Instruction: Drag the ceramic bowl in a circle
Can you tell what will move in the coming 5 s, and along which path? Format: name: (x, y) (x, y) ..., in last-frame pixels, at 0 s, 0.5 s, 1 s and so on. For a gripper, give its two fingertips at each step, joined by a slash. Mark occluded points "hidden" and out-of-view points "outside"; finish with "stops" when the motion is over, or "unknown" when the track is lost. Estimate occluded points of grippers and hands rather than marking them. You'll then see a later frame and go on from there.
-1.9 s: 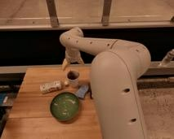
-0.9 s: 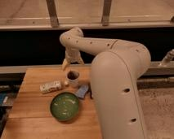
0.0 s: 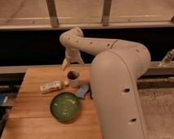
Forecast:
robot's right gripper: (65, 71)/(81, 65) (65, 69)/(82, 64) (71, 65)/(88, 62) (72, 77)/(90, 74) (73, 89)/(91, 87) (69, 93)/(87, 92) (69, 96)/(87, 94) (71, 101)/(89, 98) (69, 105)/(86, 103) (70, 110)/(82, 108) (74, 110)/(77, 109)

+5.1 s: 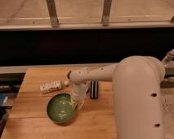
green ceramic bowl: (62, 108) (71, 110) (73, 105) (65, 102) (57, 108) (65, 112) (67, 107) (67, 100) (57, 108) (55, 110) (58, 106)
robot's right gripper: (76, 109)/(77, 109) (85, 109)/(86, 109) (88, 104)/(89, 103) (78, 99)/(79, 99) (69, 104)/(70, 104) (77, 109)/(78, 108) (86, 104)/(88, 104) (80, 98)/(81, 97) (69, 102)/(70, 102) (70, 110)/(71, 109) (81, 104)/(82, 103)

